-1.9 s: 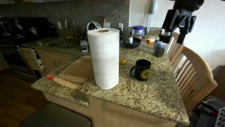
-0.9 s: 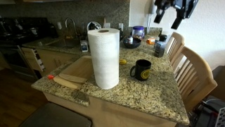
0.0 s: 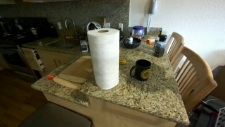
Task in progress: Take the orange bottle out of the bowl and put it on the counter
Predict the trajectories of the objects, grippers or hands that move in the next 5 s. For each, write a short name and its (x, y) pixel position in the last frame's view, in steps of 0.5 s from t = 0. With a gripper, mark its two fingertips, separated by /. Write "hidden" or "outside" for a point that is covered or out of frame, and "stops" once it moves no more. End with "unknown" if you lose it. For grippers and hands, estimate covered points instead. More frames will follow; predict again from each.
gripper: outside outside (136, 11)/(126, 6) (144, 21)/(135, 16) (127, 29)/(118, 24) (139, 22)/(130, 19) (144, 21)/(136, 18) (140, 24)/(132, 20) (138, 25)/(129, 21) (139, 24)/(130, 21) (143, 34)/(134, 33)

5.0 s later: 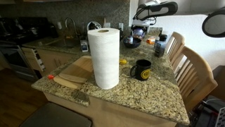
gripper: (143, 34)/(134, 33) (139, 31)/(131, 29) (135, 34)/(127, 30) (134, 35)/(126, 32) (135, 37)/(127, 34) (134, 37)/(126, 35) (134, 39)/(126, 36) (135, 38)/(127, 36) (135, 38)/(127, 36) (133, 38)/(128, 37) (132, 37)/(128, 36)

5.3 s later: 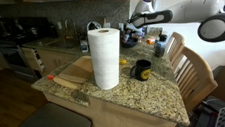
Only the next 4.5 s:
small orange and white bottle: (125, 38) hidden hidden hidden (107, 15) (114, 28) (122, 45) (125, 49) stops
gripper: (129, 35)/(126, 34) (116, 11)/(112, 9) outside outside outside (116, 31)/(112, 32) (124, 44)/(120, 45) (128, 44)/(123, 46) (127, 35)/(117, 35) (130, 7)/(120, 7)

